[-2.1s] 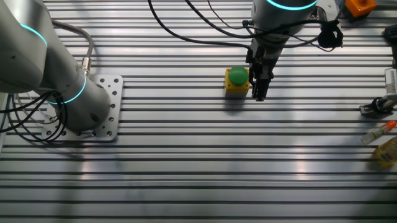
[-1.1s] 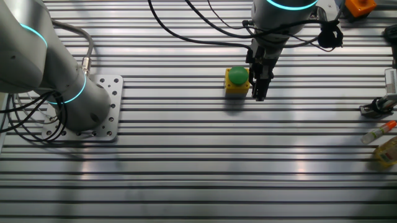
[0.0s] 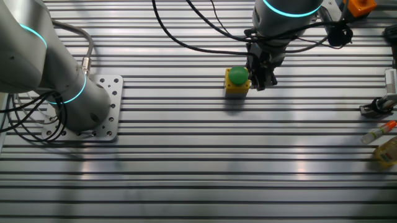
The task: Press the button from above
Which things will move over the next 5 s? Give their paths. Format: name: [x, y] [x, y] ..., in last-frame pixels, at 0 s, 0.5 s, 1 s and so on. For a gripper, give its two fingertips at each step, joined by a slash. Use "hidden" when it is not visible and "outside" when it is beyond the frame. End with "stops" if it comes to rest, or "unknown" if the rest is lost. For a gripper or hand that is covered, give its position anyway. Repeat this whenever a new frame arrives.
gripper: [250, 75]/[255, 89] [252, 82]/[252, 82] [253, 80]/[253, 80] [258, 74]/[258, 74] [259, 74]/[259, 74] [258, 74]/[258, 74] [256, 75]/[256, 75] [256, 75]/[256, 75] [256, 75]/[256, 75] [255, 75]/[255, 75] [257, 79]/[257, 79]

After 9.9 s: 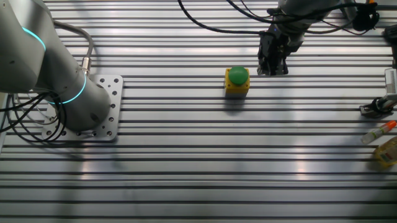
gripper: [260, 72]/[260, 72] [260, 71]/[260, 71] [260, 72]/[260, 72] [261, 75]/[261, 75] [257, 76]/[257, 76] [247, 76]/[247, 76] [239, 71]/[239, 71] [236, 72]/[236, 72] [232, 72]/[232, 72] [237, 69]/[237, 69] [240, 67]/[240, 67]

